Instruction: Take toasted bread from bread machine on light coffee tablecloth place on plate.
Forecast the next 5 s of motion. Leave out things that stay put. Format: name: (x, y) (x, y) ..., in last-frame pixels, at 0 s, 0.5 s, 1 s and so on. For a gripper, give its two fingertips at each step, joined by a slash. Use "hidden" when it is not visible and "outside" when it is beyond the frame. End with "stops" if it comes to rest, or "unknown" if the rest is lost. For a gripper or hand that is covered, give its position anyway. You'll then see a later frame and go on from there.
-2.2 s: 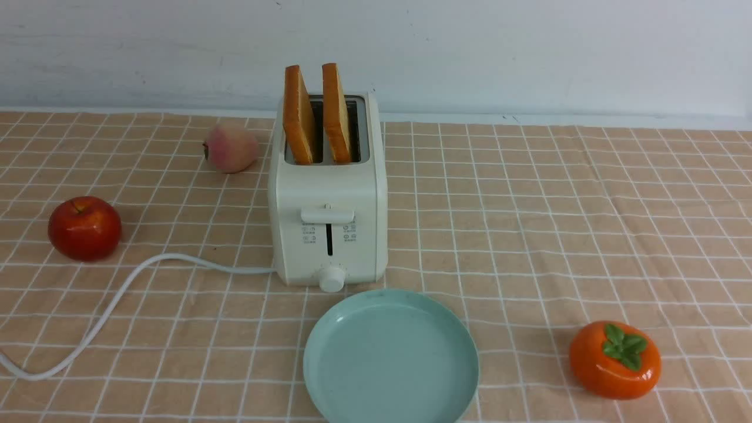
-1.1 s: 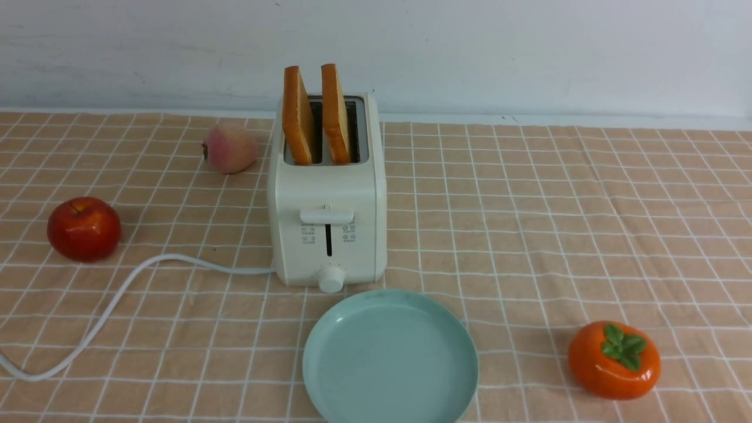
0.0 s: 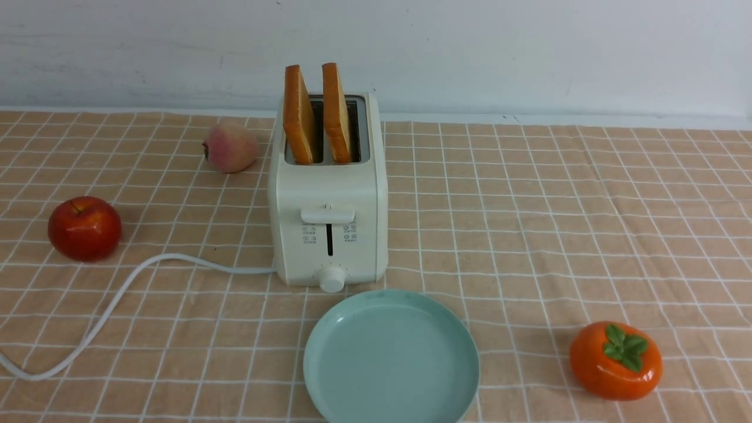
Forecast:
toasted bread slice: (336, 113) (336, 113) (336, 113) (336, 113) (336, 113) (340, 111) (432, 56) (500, 119) (427, 315) (372, 349) (389, 354)
robot's left gripper: outside outside outside/(6, 182) (9, 388)/(46, 372) (33, 405)/(70, 393) (30, 411)/(68, 398) (32, 410)/(69, 398) (34, 411)/(71, 399) outside/(68, 411) outside/(77, 415) (73, 353)/(105, 339)
robot's right gripper: outside outside outside (552, 200)/(577, 201) (339, 99)/(371, 96) (325, 125)/(355, 118) outside (573, 0)/outside (394, 323)/(407, 321) (384, 335)/(416, 333) (487, 211)/(545, 177)

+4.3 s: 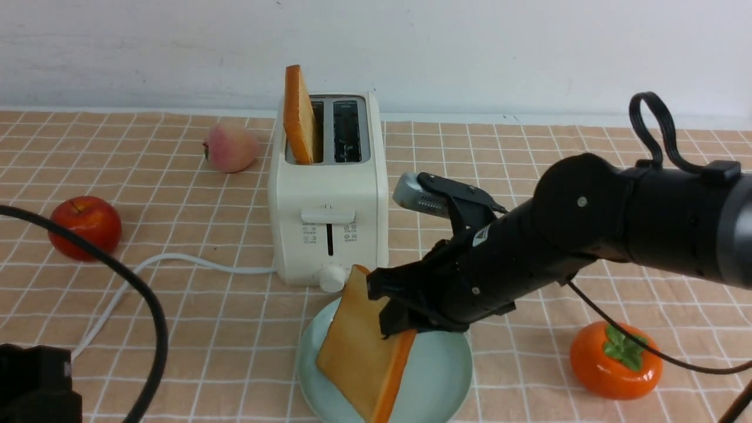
toasted bread slice: (365, 347) (382, 352) (399, 357) stops
toasted bread slice: (298, 114) (298, 114) (298, 114) (300, 115) (301, 115) (315, 119) (312, 119) (303, 118) (295, 113) (315, 109) (422, 273)
robot's left gripper: outside/(73, 415) outside/(79, 411) (149, 178)/(175, 164) (272, 90)/(315, 73) (256, 100)/(295, 87) (289, 102)/(322, 95) (286, 107)/(329, 99) (288, 117)/(332, 109) (292, 109)/(303, 108) outside (413, 268)/(424, 264)
robot's right gripper: (379, 327)/(392, 328) (422, 296)/(479, 268) (592, 143)/(648, 117) (701, 144)/outside (731, 125)/outside stops

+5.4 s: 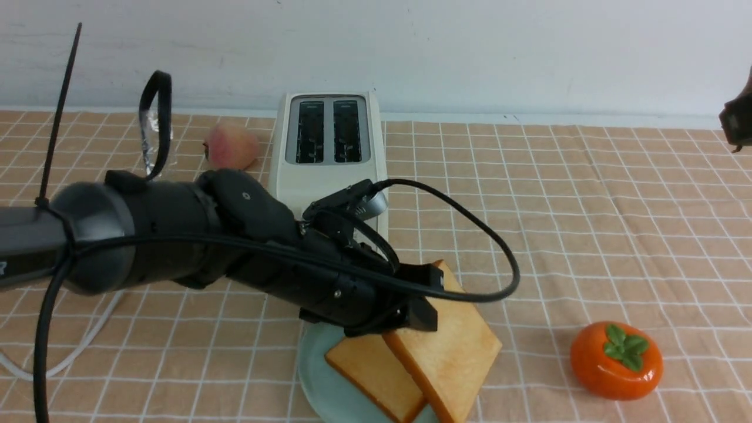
toasted bread slice: (441, 342) (424, 350) stops
robot's left gripper: (420, 326)/(440, 322) (327, 277)/(383, 272) (107, 201)/(144, 197) (68, 205)/(68, 205) outside outside outside outside outside outside outside
robot's right gripper: (727, 127)/outside (727, 127)/outside outside (711, 350)/(711, 350) (705, 379)/(705, 379) (705, 377)/(706, 376) (704, 377)/(706, 376) (704, 377)/(707, 377) (703, 379)/(707, 378) (702, 379)/(708, 378) (712, 376)/(721, 373)

